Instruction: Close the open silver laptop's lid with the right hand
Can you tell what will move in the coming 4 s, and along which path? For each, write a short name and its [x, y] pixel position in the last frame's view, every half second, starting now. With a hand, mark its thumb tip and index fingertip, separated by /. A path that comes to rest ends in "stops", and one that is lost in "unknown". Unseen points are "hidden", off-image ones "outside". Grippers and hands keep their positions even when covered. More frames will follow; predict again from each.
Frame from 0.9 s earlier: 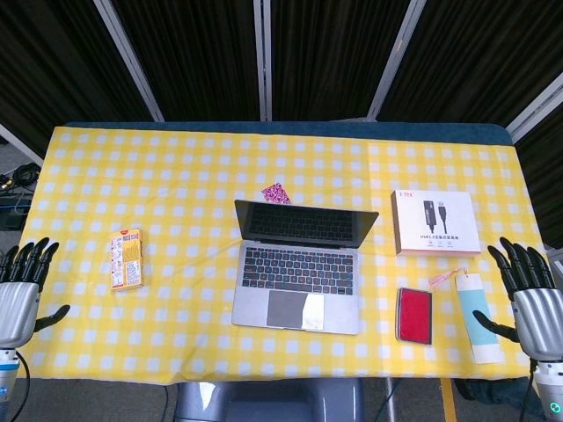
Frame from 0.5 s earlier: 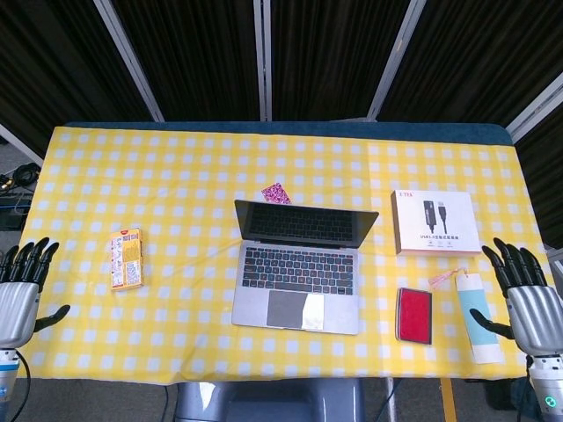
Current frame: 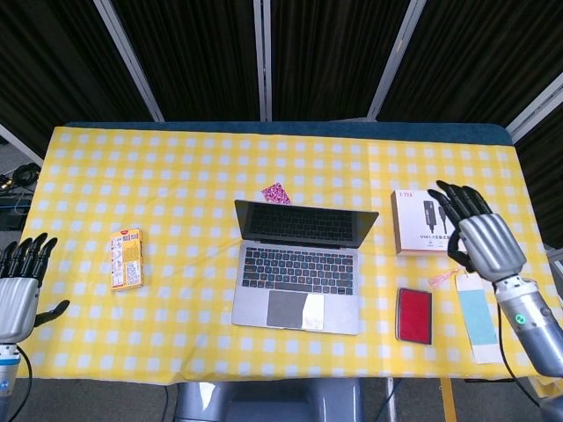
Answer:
silver laptop: [299, 267] [299, 267] [299, 267] [297, 279] [295, 286] stops
right hand: [457, 232]/[428, 191] [374, 211]/[341, 183] [352, 214]/[322, 195] [341, 232]/[311, 216] [338, 277]/[302, 262] [340, 297]/[310, 287] [346, 305]/[319, 298] [356, 303]/[327, 292] [365, 296]/[332, 277]

